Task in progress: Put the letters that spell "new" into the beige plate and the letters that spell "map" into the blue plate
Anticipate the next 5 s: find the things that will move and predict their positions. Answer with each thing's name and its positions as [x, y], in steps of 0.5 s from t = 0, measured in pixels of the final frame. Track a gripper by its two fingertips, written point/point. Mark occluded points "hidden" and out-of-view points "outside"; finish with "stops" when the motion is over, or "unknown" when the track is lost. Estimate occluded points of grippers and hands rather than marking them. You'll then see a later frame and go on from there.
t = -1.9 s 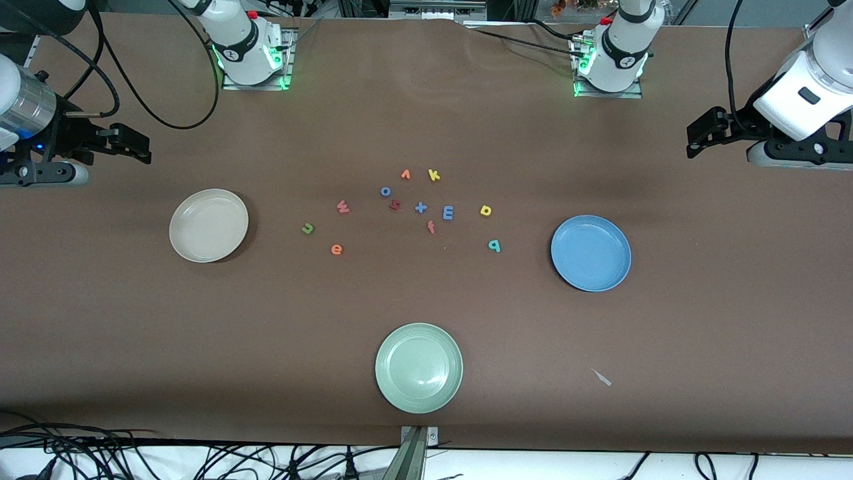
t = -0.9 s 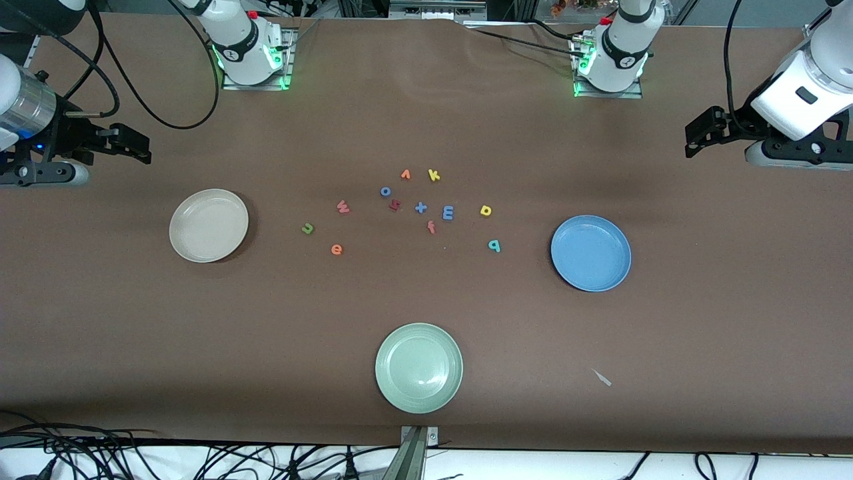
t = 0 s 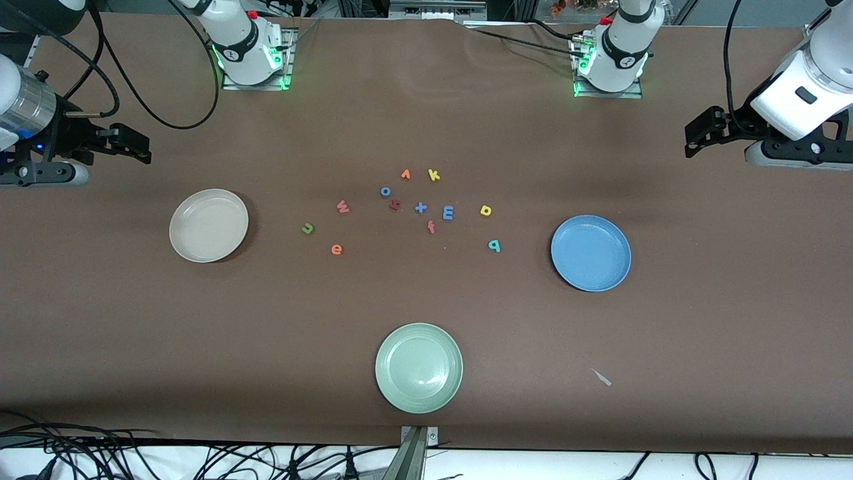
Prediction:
robot's right gripper: [95, 160]/[147, 159] [95, 160]/[147, 159] [95, 160]/[147, 159] [95, 160]/[147, 159] [95, 160]/[147, 159] [95, 160]/[147, 159] [95, 160]/[147, 159] [95, 160]/[147, 159] [95, 161]/[148, 159] [97, 161]/[149, 160] [115, 169]/[166, 166]

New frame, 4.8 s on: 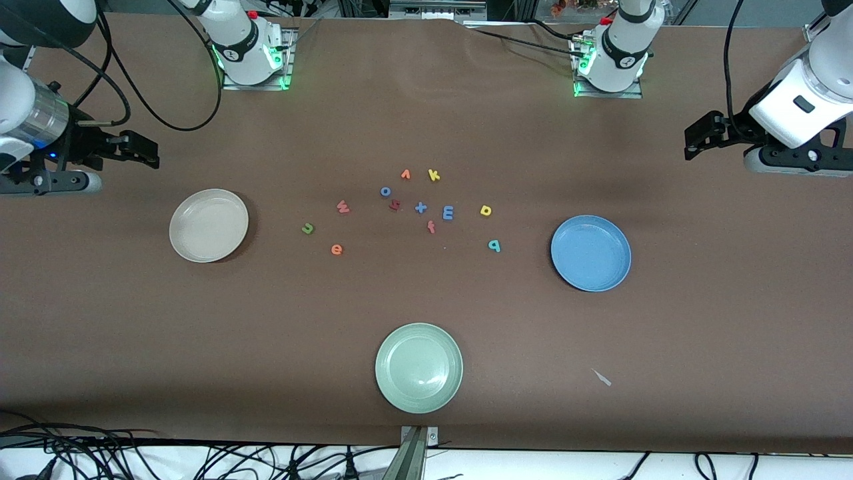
robot's left gripper: [687, 154]/[740, 157] [676, 151]/[730, 156] [678, 152]/[732, 156] [681, 153]/[735, 157] [675, 154]/[729, 159] [601, 192]/[647, 200] [537, 228]/[577, 235] [499, 239]/[536, 243] [475, 242]/[509, 245] [476, 238]/[507, 239] [485, 240]/[498, 240]
robot's right gripper: [105, 166]/[157, 164] [159, 177]/[207, 169] [206, 192]/[250, 181] [253, 213]/[292, 200] [272, 226]/[307, 212] [281, 230]/[310, 208] [288, 236]/[312, 211] [291, 235]/[310, 212] [295, 232]/[309, 215] [299, 230]/[306, 222] [301, 232]/[306, 225]

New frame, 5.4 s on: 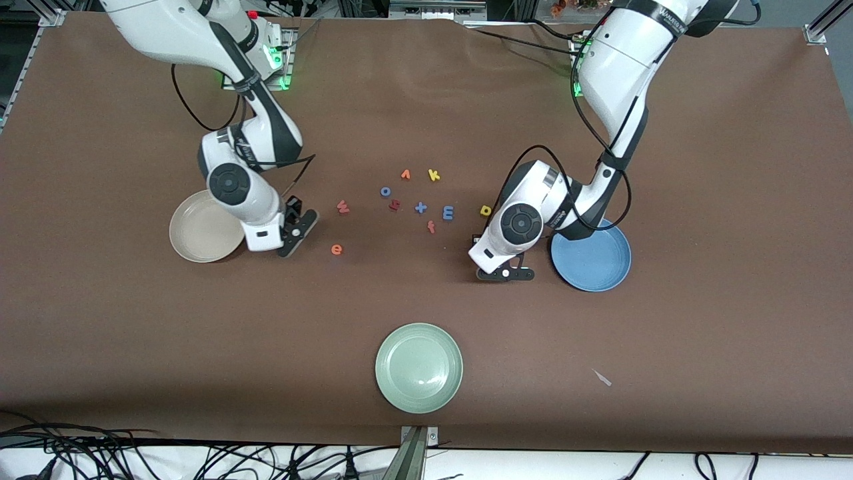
robot's left gripper: [490, 242]/[500, 243] [540, 240]/[551, 241] [585, 238]/[598, 241] [554, 229]/[589, 237] [496, 208]/[531, 215] [474, 209]/[506, 217] [467, 202]/[498, 209] [473, 204]/[491, 208] [485, 211]/[495, 213] [532, 225]/[543, 228] [575, 226]/[586, 230]
robot's right gripper: [286, 233]/[292, 225] [233, 227]/[239, 220] [201, 223]/[212, 213] [206, 233]/[236, 212] [258, 222]/[291, 209] [305, 218]/[338, 207] [324, 211]/[355, 198] [329, 211]/[352, 201] [335, 210]/[347, 204] [330, 211]/[339, 207] [272, 226]/[281, 221]

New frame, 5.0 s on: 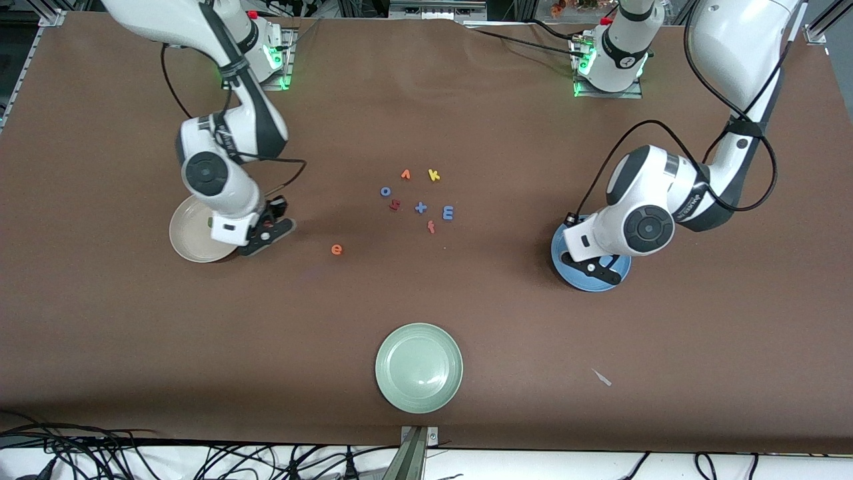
orange letter e: [337, 249] [337, 249] [337, 249] [337, 249] [337, 249] [337, 249] [337, 249] [337, 249] [337, 249] [337, 249] [308, 246]
robot's left gripper: [578, 226]/[588, 231] [588, 240]/[598, 244] [577, 245]/[587, 250] [556, 240]/[583, 253] [507, 231]/[541, 238] [489, 231]/[523, 234] [491, 237]/[527, 240] [477, 223]/[513, 229] [479, 229]/[516, 234] [453, 210]/[489, 218] [445, 207]/[479, 216]
robot's right gripper: [265, 227]/[274, 222] [216, 221]/[226, 215] [210, 225]/[239, 210] [257, 227]/[293, 219] [300, 234]/[336, 234] [312, 241]/[346, 243] [317, 244]/[349, 246] [324, 246]/[345, 247] [327, 248]/[343, 248] [331, 249]/[341, 250] [299, 247]/[310, 246]

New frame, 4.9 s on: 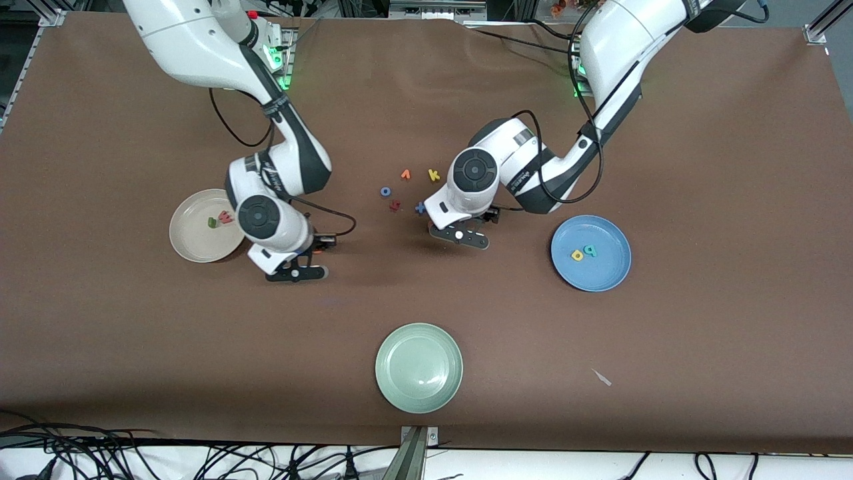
orange letter e: [320, 249] [268, 236] hidden [232, 233] stops
robot's left gripper: [448, 208]/[482, 217] [434, 204]/[467, 210] [434, 207]/[464, 213] [438, 213]/[456, 216] [449, 210]/[459, 212] [482, 209]/[493, 211] [540, 233]/[551, 236] [574, 241]/[585, 244] [599, 271]/[612, 276] [611, 285]/[651, 298] [623, 275]/[671, 286]
robot's right gripper: [311, 247]/[321, 246] [251, 230]/[261, 227] [203, 219]/[213, 215] [190, 217]/[218, 207] [177, 219]/[213, 205] [171, 204]/[212, 194] [167, 190]/[213, 178] [109, 166]/[161, 156] [93, 162]/[146, 153] [83, 168]/[136, 160] [89, 172]/[141, 164]

